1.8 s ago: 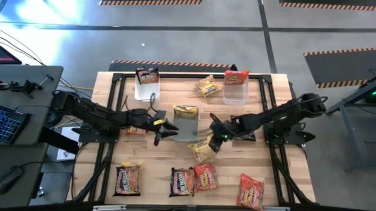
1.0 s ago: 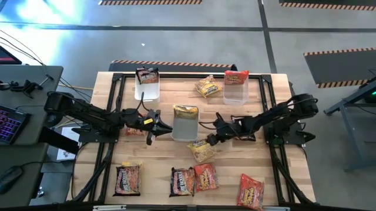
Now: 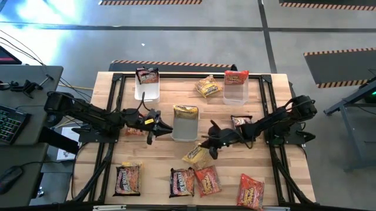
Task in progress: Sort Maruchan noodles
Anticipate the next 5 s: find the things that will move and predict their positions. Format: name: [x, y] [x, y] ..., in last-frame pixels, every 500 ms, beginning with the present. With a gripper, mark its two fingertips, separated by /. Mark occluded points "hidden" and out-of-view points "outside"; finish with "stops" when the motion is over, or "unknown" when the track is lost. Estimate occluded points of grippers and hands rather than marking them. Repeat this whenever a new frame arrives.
yellow noodle packet: [197, 156] [197, 157] [197, 157] [198, 158] [198, 157] [197, 154] [194, 138] [191, 123] [189, 112] [189, 111] [189, 109]
grey plastic bin: [185, 124] [185, 124] [185, 124] [185, 124] [185, 124] [185, 124] [185, 124] [185, 124] [185, 122] [186, 119] [186, 117]
robot's left gripper: [173, 130]/[172, 132] [183, 139]/[183, 146] [192, 147]/[194, 155] [194, 148]/[196, 156] [195, 152]/[196, 157] [194, 151]/[194, 154] [183, 132]/[183, 135] [180, 113]/[179, 116] [185, 111]/[184, 114] [188, 106]/[187, 111] [190, 101]/[188, 106]
robot's right gripper: [200, 146]/[200, 146] [200, 147]/[200, 147] [200, 149]/[200, 149] [200, 150]/[200, 150] [200, 150]/[200, 150] [200, 150]/[200, 146] [207, 149]/[207, 144] [207, 141]/[207, 140] stops

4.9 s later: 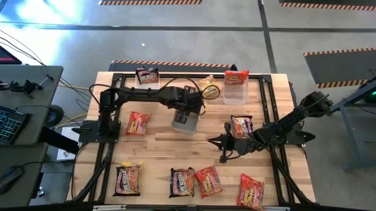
yellow noodle packet: [189, 109] [189, 109] [189, 108] [189, 109] [186, 110] [182, 113] [179, 122] [179, 126] stops
yellow noodle packet: hidden [190, 103] [190, 103] [190, 103] [187, 103] [183, 105] [180, 111] [179, 114] stops
robot's left gripper: [190, 102]/[188, 108] [181, 104]/[180, 109] [179, 110]/[179, 111] [179, 107]/[179, 107] [166, 115]/[166, 115] [166, 121]/[166, 121] [166, 130]/[166, 130] [164, 132]/[164, 132] [167, 125]/[167, 125] [172, 124]/[172, 124] [173, 109]/[173, 109]
robot's right gripper: [207, 140]/[207, 140] [208, 140]/[208, 140] [207, 132]/[207, 132] [207, 109]/[207, 109] [203, 103]/[203, 103] [194, 103]/[194, 103] [193, 108]/[193, 108] [199, 118]/[199, 118] [193, 118]/[194, 114] [194, 107]/[194, 107] [191, 106]/[192, 105]

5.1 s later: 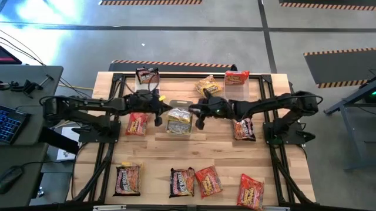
yellow noodle packet: [179, 115] [179, 115] [180, 113] [180, 108] [181, 105] stops
robot's left gripper: [172, 108]/[172, 108] [169, 107]/[169, 107] [169, 107]/[169, 107] [169, 108]/[169, 108] [169, 108]/[169, 108] [169, 111]/[169, 111] [171, 111]/[171, 111] [171, 112]/[172, 114] [178, 114]/[178, 119] [178, 116]/[178, 121] [177, 118]/[177, 119]
robot's right gripper: [188, 110]/[189, 107] [181, 123]/[184, 113] [187, 117]/[188, 111] [185, 111]/[186, 108] [188, 104]/[189, 102] [187, 102]/[189, 96] [186, 99]/[188, 93] [184, 99]/[186, 92] [189, 98]/[191, 91] [195, 95]/[197, 87] [195, 95]/[197, 87]

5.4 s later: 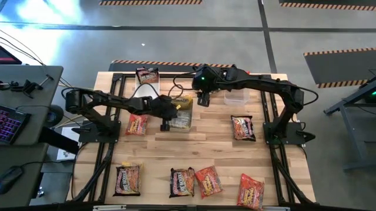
yellow noodle packet: [180, 120] [179, 116] [179, 111] [179, 107] [179, 103] stops
yellow noodle packet: [182, 103] [182, 101] [180, 100] [181, 98] [181, 97] [180, 95] stops
robot's left gripper: [177, 117]/[177, 117] [177, 110]/[177, 110] [178, 103]/[178, 103] [179, 98]/[179, 98] [179, 95]/[179, 95] [180, 96]/[180, 96] [174, 91]/[174, 94] [163, 102]/[163, 105] [164, 112]/[164, 112] [166, 112]/[166, 112] [168, 114]/[168, 114]
robot's right gripper: [196, 92]/[198, 85] [191, 103]/[192, 97] [184, 119]/[186, 108] [180, 115]/[183, 104] [179, 109]/[182, 99] [180, 103]/[182, 98] [182, 103]/[182, 100] [183, 103]/[182, 100] [184, 104]/[184, 101] [185, 102]/[184, 99] [181, 99]/[181, 91]

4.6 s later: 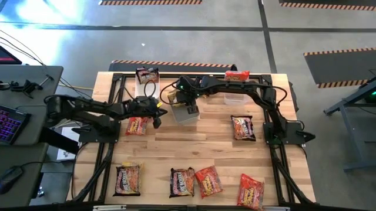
robot's left gripper: [167, 112]/[167, 112] [168, 114]/[168, 114] [168, 113]/[168, 113] [165, 108]/[165, 108] [166, 106]/[166, 106] [170, 106]/[170, 106] [168, 106]/[168, 106] [168, 107]/[168, 107] [169, 107]/[169, 107] [169, 107]/[169, 107] [167, 122]/[167, 122]
robot's right gripper: [184, 101]/[183, 98] [181, 98]/[180, 90] [187, 96]/[186, 88] [198, 99]/[198, 98] [195, 113]/[195, 113] [200, 104]/[200, 104] [193, 102]/[193, 102] [187, 106]/[187, 106] [185, 101]/[185, 101] [189, 107]/[189, 107] [194, 109]/[194, 109]

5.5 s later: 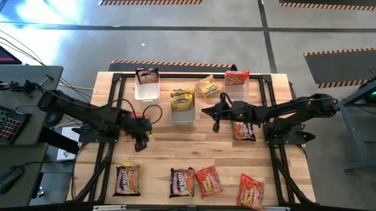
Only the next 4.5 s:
black noodle packet: [128, 181] [128, 181] [128, 181] [134, 175] [147, 164] [162, 152] [167, 148] [167, 149] [169, 145] [170, 142]
yellow noodle packet: [131, 175] [131, 175] [131, 175] [135, 171] [140, 163] [143, 157] stops
robot's left gripper: [148, 140]/[148, 141] [130, 160]/[132, 166] [131, 166]/[132, 174] [134, 168]/[134, 169] [152, 154]/[152, 154] [163, 149]/[163, 149] [167, 144]/[167, 144] [167, 140]/[167, 142] [153, 138]/[153, 147] [155, 131]/[154, 143]
robot's right gripper: [202, 110]/[202, 110] [202, 110]/[202, 110] [201, 110]/[201, 110] [200, 110]/[200, 110] [186, 141]/[187, 133] [169, 154]/[169, 144] [167, 151]/[168, 141] [167, 152]/[166, 147] [171, 147]/[171, 142] [174, 144]/[172, 138]

